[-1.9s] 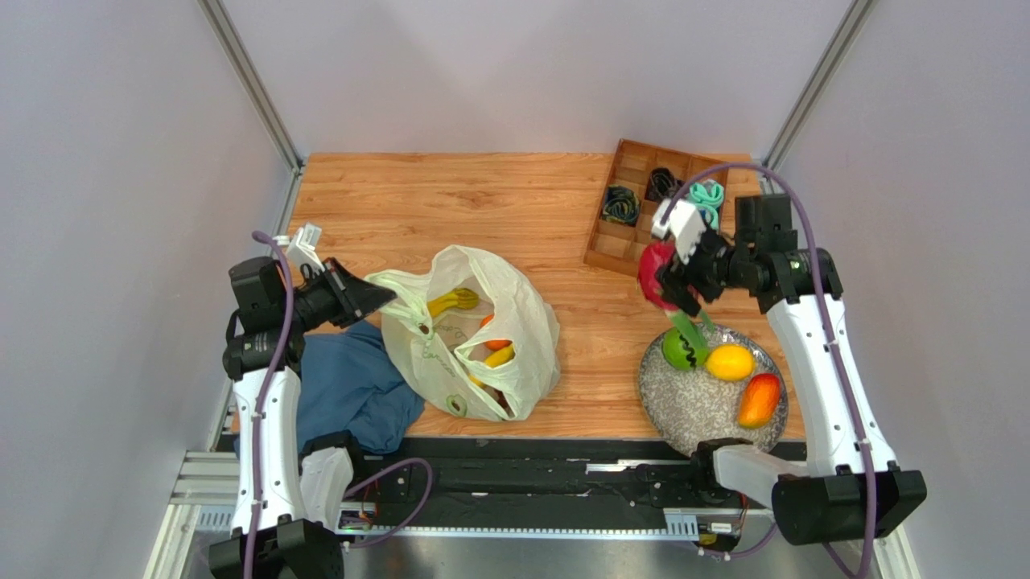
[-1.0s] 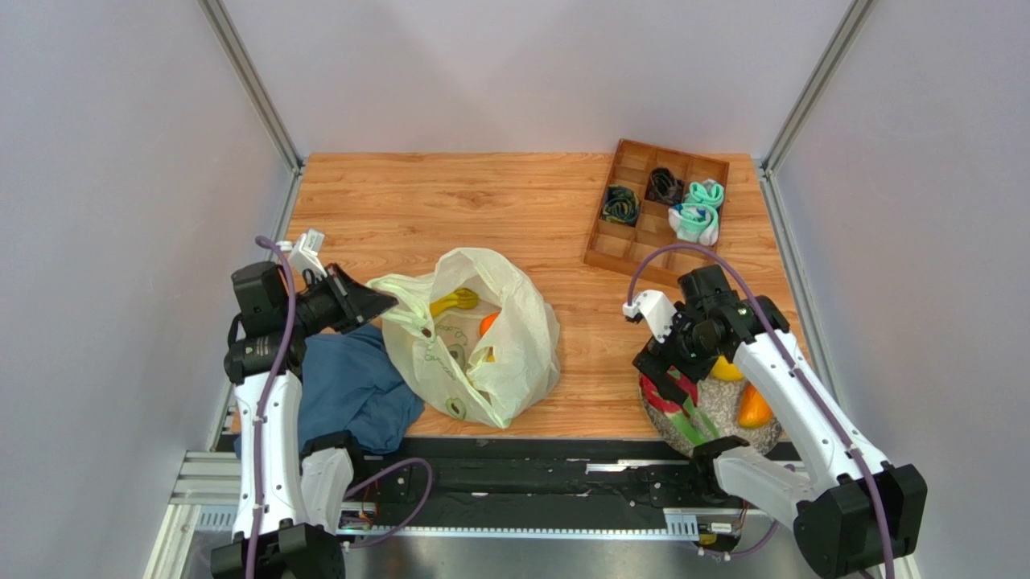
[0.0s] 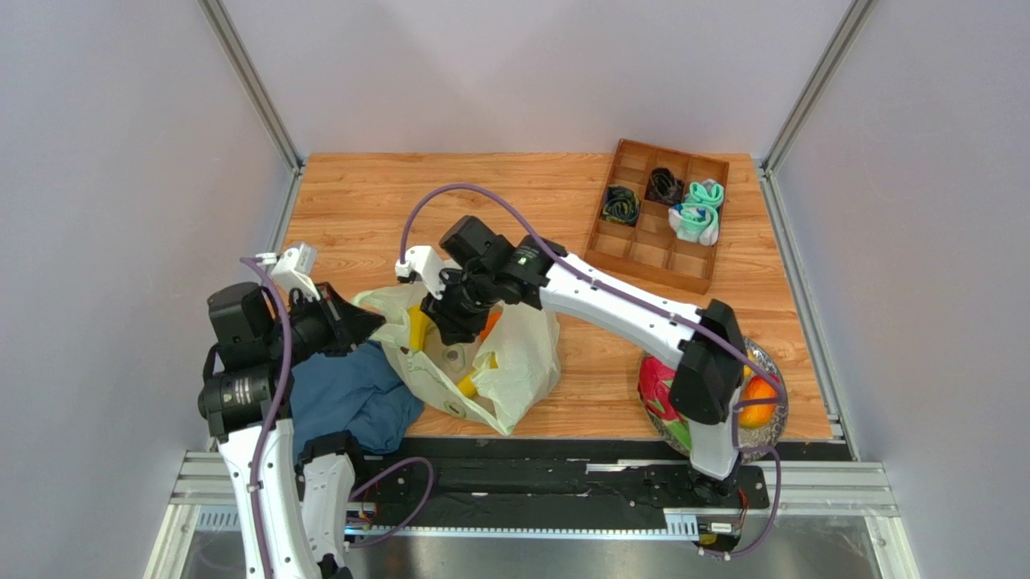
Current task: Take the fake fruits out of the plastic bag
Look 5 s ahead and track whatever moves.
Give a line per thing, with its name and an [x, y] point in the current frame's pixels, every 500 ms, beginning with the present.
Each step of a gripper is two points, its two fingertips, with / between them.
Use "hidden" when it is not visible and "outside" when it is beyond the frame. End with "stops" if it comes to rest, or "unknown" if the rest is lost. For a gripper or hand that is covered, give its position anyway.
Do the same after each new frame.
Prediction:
pale green plastic bag: [468, 352] [464, 348] [458, 342] [452, 321] [452, 299] stops
yellow banana bunch: [428, 322] [414, 325] [410, 324] [434, 289] [503, 235] [670, 278] [727, 363] [729, 392] stops
round orange: [491, 325] hidden hidden [455, 307] hidden hidden hidden hidden hidden hidden hidden
robot's left gripper: [383, 316]/[383, 316] [394, 342]/[394, 342] [403, 353]/[403, 353] [386, 314]/[386, 314] [370, 260]/[370, 260] [374, 264]/[374, 264] [378, 263]/[378, 263] [378, 263]/[378, 263] [379, 261]/[379, 261] [383, 262]/[383, 262] [386, 273]/[386, 273]
robot's right gripper: [447, 339]/[450, 329] [402, 322]/[435, 301] [396, 343]/[421, 332] [424, 302]/[433, 294] [482, 311]/[483, 299] [723, 293]/[729, 279] [760, 394]/[760, 380] [764, 427]/[758, 376] [760, 336]/[763, 283] [715, 314]/[738, 292] [718, 312]/[733, 301]

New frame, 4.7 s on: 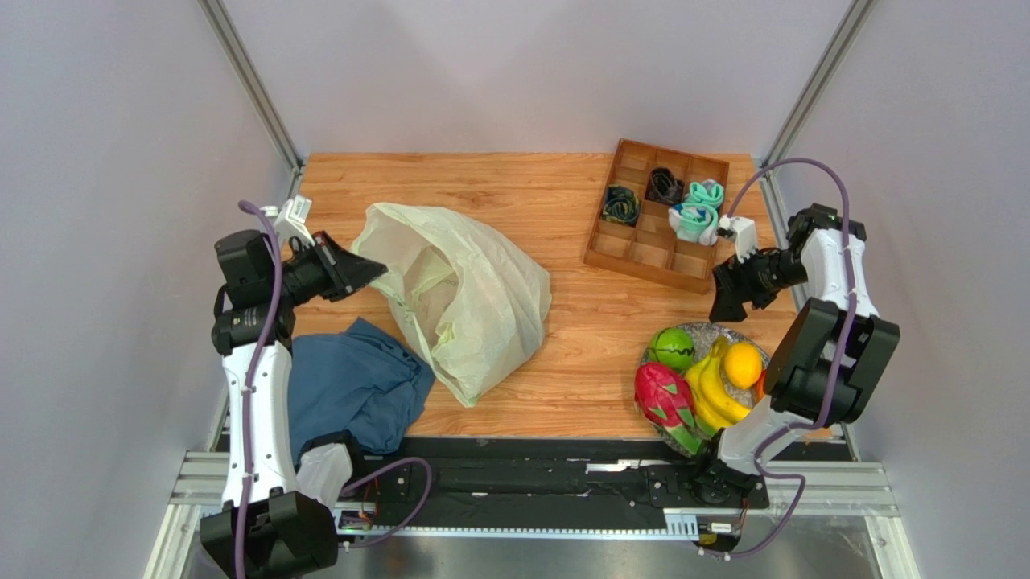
pink dragon fruit: [668, 402] [668, 402] [667, 403] [662, 407] [648, 409] [637, 384] [637, 375] stops
yellow banana bunch: [726, 392] [726, 392] [724, 392] [713, 390] [686, 379] [667, 347] [661, 335] stops
speckled grey plate: [713, 391] [713, 391] [711, 391] [701, 389] [674, 380] [650, 352] [644, 341] stops
small green watermelon: [673, 349] [672, 349] [670, 350] [658, 353] [628, 356] [603, 338] [595, 335] [595, 335] [595, 335] [595, 335] hidden
yellow lemon: [742, 365] [742, 365] [740, 364] [727, 359] [691, 342] [659, 312] [645, 299] stops
red-orange mango: [771, 392] [771, 392] hidden hidden [726, 357] [703, 328] hidden [682, 301] stops
robot's left gripper: [384, 266]/[384, 266] [386, 278]/[386, 278] [386, 281]/[386, 281] [384, 281]/[384, 281] [385, 282]/[385, 282] [387, 287]/[387, 287] [387, 287]/[387, 287] [392, 289]/[392, 289] [399, 290]/[399, 290] [410, 302]/[410, 302] [421, 318]/[421, 318]
robot's right gripper: [712, 319]/[733, 302] [722, 327]/[732, 318] [721, 340]/[728, 333] [703, 331]/[705, 328] [657, 319]/[659, 316] [615, 289]/[617, 286] [578, 282]/[582, 275] [492, 246]/[501, 213] [466, 322]/[469, 318] [513, 339]/[537, 312] [445, 365]/[462, 341]

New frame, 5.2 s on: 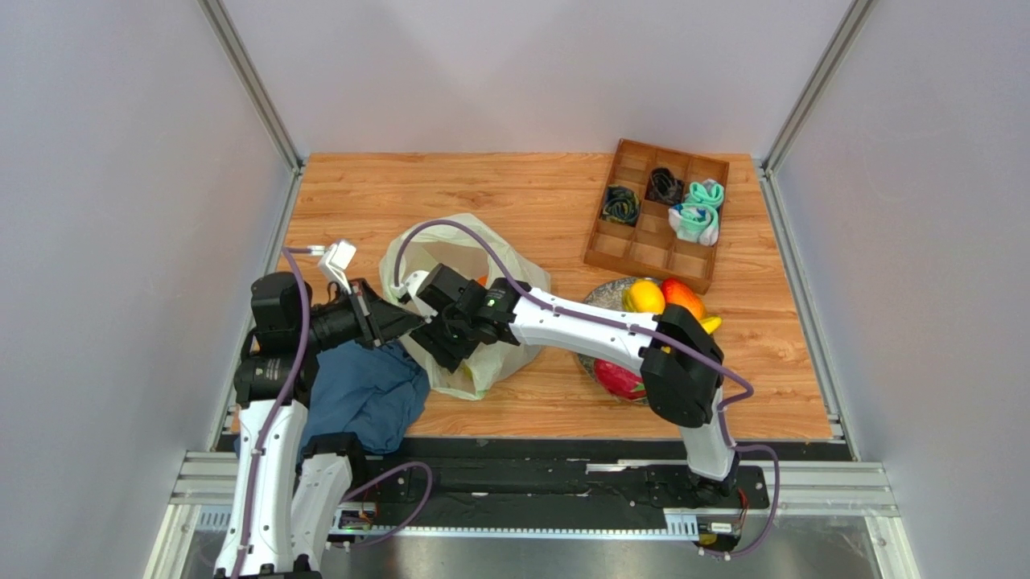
single yellow banana: [470, 352] [470, 352] [472, 347] [460, 312] [535, 249] [605, 290] [620, 312] [618, 310] [618, 307] hidden [618, 304]
round orange: [481, 291] [482, 291] [476, 281] hidden [468, 273] [468, 273] [468, 273] [468, 273] [468, 275] hidden [460, 286]
robot's left gripper: [424, 318]/[424, 318] [425, 320]/[425, 320] [428, 322]/[428, 322] [426, 319]/[426, 319] [421, 297]/[421, 297] [420, 292]/[420, 292] [417, 294]/[417, 294] [414, 294]/[414, 294] [416, 295]/[416, 295] [411, 300]/[411, 300] [399, 303]/[399, 303]
robot's right gripper: [441, 363]/[457, 343] [457, 353]/[476, 335] [465, 354]/[482, 341] [460, 342]/[467, 332] [521, 279]/[527, 267] [645, 330]/[650, 317] [635, 334]/[637, 322] [634, 330]/[638, 318] [596, 287]/[615, 247] [431, 303]/[440, 280] [442, 287]/[450, 281]

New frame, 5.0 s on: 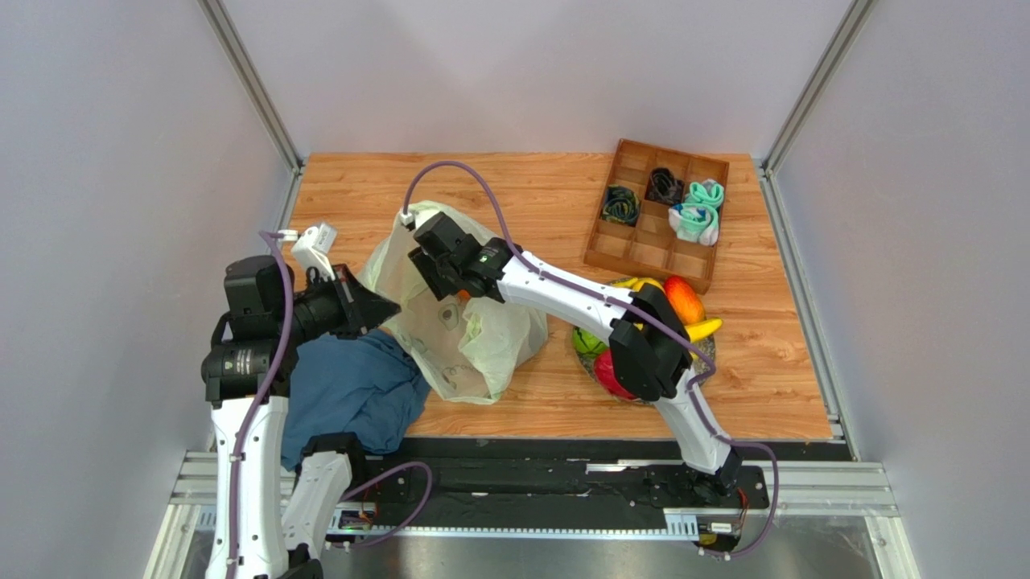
pale green plastic bag: [455, 304] [452, 305] [451, 306] [449, 307] [449, 310] [451, 312] [443, 308] [439, 312] [439, 314] [438, 310] [422, 312]
round orange: [460, 286] [454, 293] [449, 296] [444, 301] [431, 307] [424, 303] [424, 302] hidden [404, 294] [407, 309] hidden
robot's left gripper: [398, 305]/[398, 305] [404, 318]/[404, 318] [406, 320]/[406, 320] [408, 321]/[408, 321] [409, 325]/[409, 325] [406, 316]/[406, 316] [405, 338]/[405, 338] [408, 350]/[408, 350] [399, 317]/[399, 317] [405, 338]/[405, 338] [405, 351]/[405, 351]
robot's right gripper: [438, 284]/[455, 271] [437, 290]/[469, 270] [434, 292]/[462, 275] [429, 300]/[461, 280] [427, 303]/[444, 290] [434, 305]/[444, 295] [423, 310]/[455, 287] [407, 316]/[425, 302] [430, 300]/[433, 297] [404, 319]/[428, 294] [385, 317]/[405, 300]

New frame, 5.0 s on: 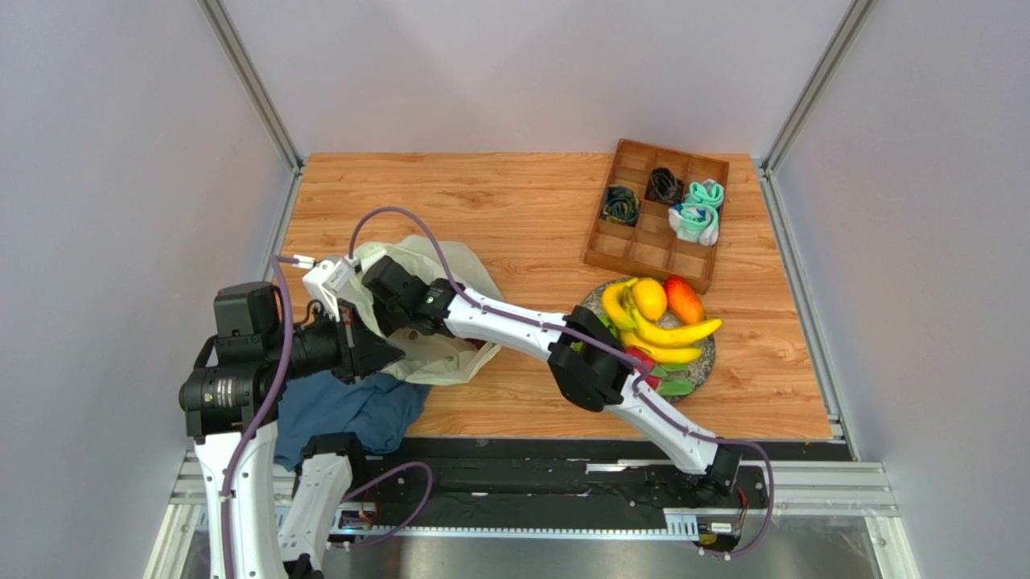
pale green plastic bag: [422, 312] [419, 312] [422, 316] [409, 333] [412, 332] [414, 332] [414, 334] [412, 333] [405, 328] stops
round orange: hidden [396, 309] hidden hidden hidden hidden [431, 330] [457, 337] [596, 283] [659, 288] [669, 311]
dark red grapes: [473, 336] [473, 333] [458, 347] hidden hidden hidden [447, 351] stops
robot's left gripper: [405, 351]/[405, 351] [403, 347]/[403, 347] [391, 332]/[391, 332] [385, 363]/[385, 363] [389, 366]/[389, 366] [391, 368]/[391, 368] [399, 361]/[399, 361] [401, 337]/[401, 337] [406, 320]/[406, 320] stops
robot's right gripper: [385, 317]/[405, 300] [410, 317]/[410, 317] [405, 326]/[419, 308] [378, 346]/[403, 316] [400, 318]/[426, 289] [412, 328]/[429, 304] [404, 325]/[422, 294] [429, 360]/[439, 325] [533, 254]/[555, 222] [640, 301]/[668, 289] [630, 284]/[669, 270]

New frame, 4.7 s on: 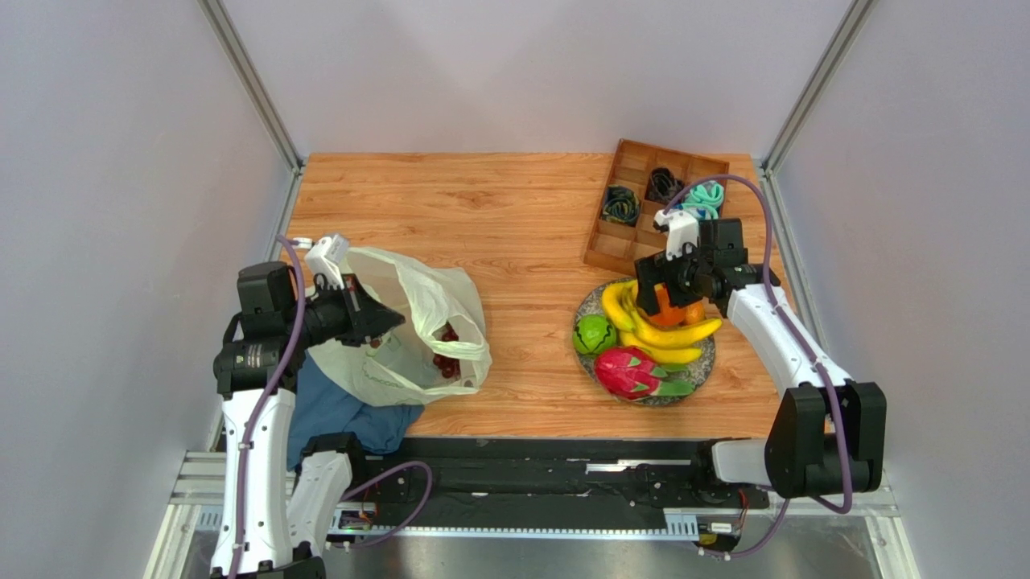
robot's left gripper: [403, 316]/[403, 316] [405, 318]/[405, 318] [403, 317]/[403, 317] [396, 317]/[396, 317] [396, 322]/[396, 322] [396, 320]/[396, 320] [395, 321]/[395, 321] [369, 305]/[369, 305] [374, 304]/[374, 304] [380, 311]/[380, 311] [392, 321]/[392, 321]
robot's right gripper: [638, 302]/[677, 286] [536, 277]/[561, 243] [404, 350]/[404, 347] [418, 357]/[418, 357] [434, 340]/[452, 324] [475, 282]/[494, 260] [378, 356]/[381, 344] [385, 372]/[388, 363] [402, 353]/[407, 345] [458, 305]/[467, 296] [418, 348]/[425, 336]

